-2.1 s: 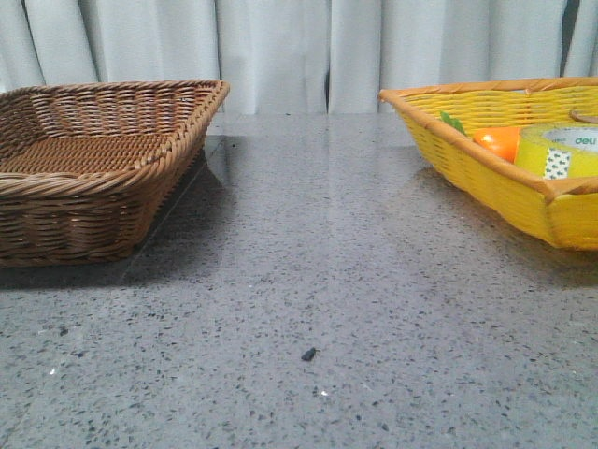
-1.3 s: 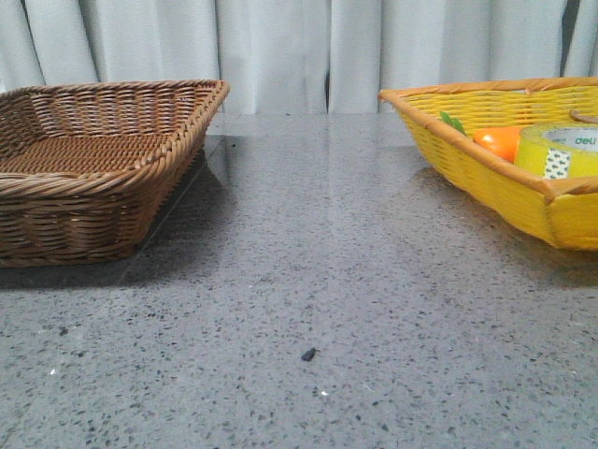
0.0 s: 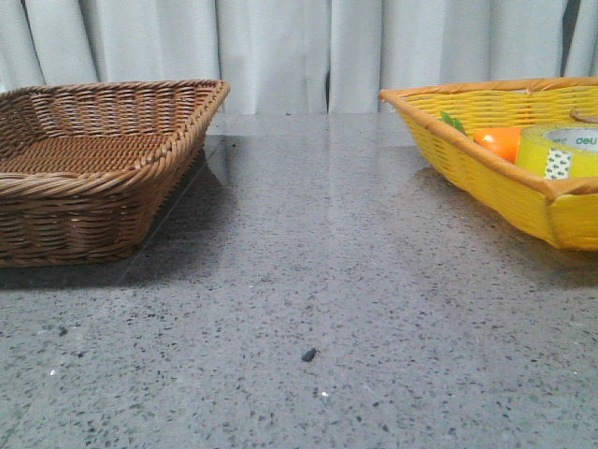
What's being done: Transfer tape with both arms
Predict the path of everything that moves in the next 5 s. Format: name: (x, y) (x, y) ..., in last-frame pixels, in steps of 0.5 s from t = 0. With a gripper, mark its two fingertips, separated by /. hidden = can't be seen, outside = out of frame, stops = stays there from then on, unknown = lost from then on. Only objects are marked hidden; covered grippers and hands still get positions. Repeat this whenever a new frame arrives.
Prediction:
yellow tape roll: (581, 160) (581, 160) (581, 160) (581, 160) (581, 160) (582, 162) (586, 160) (512, 108) (386, 67) (332, 199) (324, 218)
robot's right gripper: outside outside outside outside outside (575, 116)/outside (582, 138)/(596, 137) outside (349, 29)/(362, 29) (314, 148)/(336, 144) (319, 49)/(349, 48)

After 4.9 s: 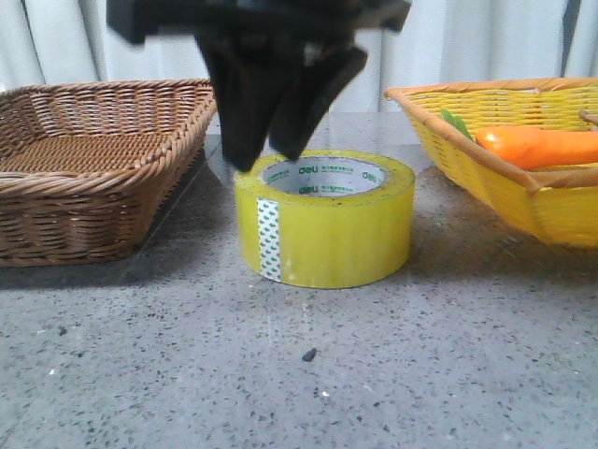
yellow tape roll: (324, 218) (324, 218) (324, 218) (324, 218) (322, 217) (321, 216) (277, 47) (55, 46) (55, 140) (60, 158) (63, 156)
robot's left gripper: outside outside outside (247, 46)/(301, 45) (378, 207)/(436, 227) (393, 232)/(417, 241) (372, 48)/(394, 50) (110, 52)/(126, 54) (131, 183)/(151, 188) (90, 43)/(107, 43) outside
robot's right gripper: (313, 94)/(342, 90) outside outside outside outside outside outside outside outside outside outside

